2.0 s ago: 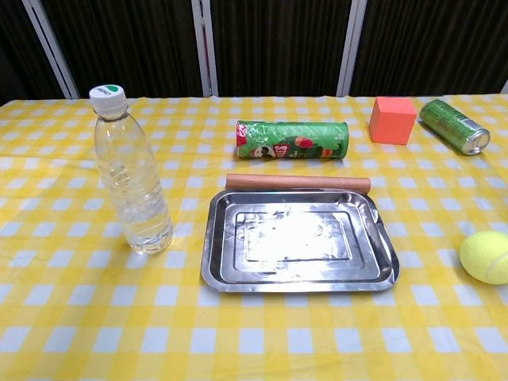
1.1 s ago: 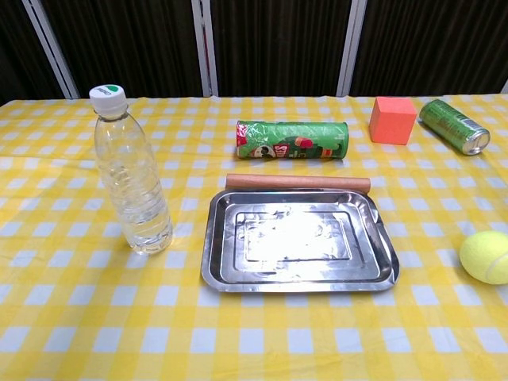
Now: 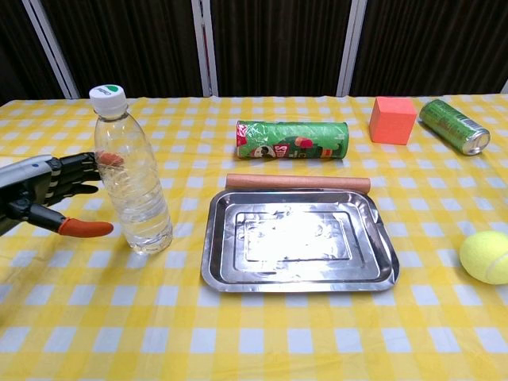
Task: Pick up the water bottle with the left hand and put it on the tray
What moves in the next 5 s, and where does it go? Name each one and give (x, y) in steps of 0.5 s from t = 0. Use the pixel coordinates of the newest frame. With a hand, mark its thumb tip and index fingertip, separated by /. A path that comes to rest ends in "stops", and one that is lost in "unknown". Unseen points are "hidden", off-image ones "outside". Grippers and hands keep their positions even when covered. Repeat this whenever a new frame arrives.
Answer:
clear plastic water bottle: (132, 176) (133, 176) (153, 182) (131, 167) (159, 133) (235, 108) (290, 50) (266, 43) (226, 82) (240, 64) (268, 17)
left robot hand: (113, 228)/(124, 162) (153, 238)/(154, 173) (171, 231)/(177, 183) (172, 198)/(173, 177) (201, 161)/(202, 146) (278, 134)/(274, 118) (341, 65)/(332, 52) outside (276, 107)/(273, 90) (275, 103)/(273, 86) outside

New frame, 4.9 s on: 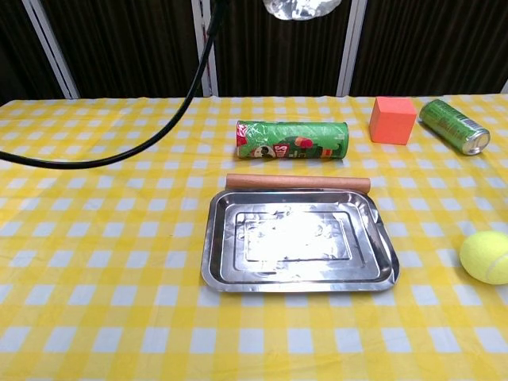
clear plastic water bottle: (302, 4) (134, 69) (133, 79) (373, 113) (100, 69) (22, 101) (176, 109) (268, 131) (283, 167) (291, 197) (291, 196)
left robot hand: outside (185, 83)/(187, 71) (179, 106)/(183, 92) (428, 148)/(418, 128) (146, 96)/(149, 78) (48, 111)/(59, 92) (211, 136)/(211, 118) (306, 167)/(299, 148) (316, 200)/(311, 181) (320, 237)/(319, 189) (230, 221)/(245, 148)

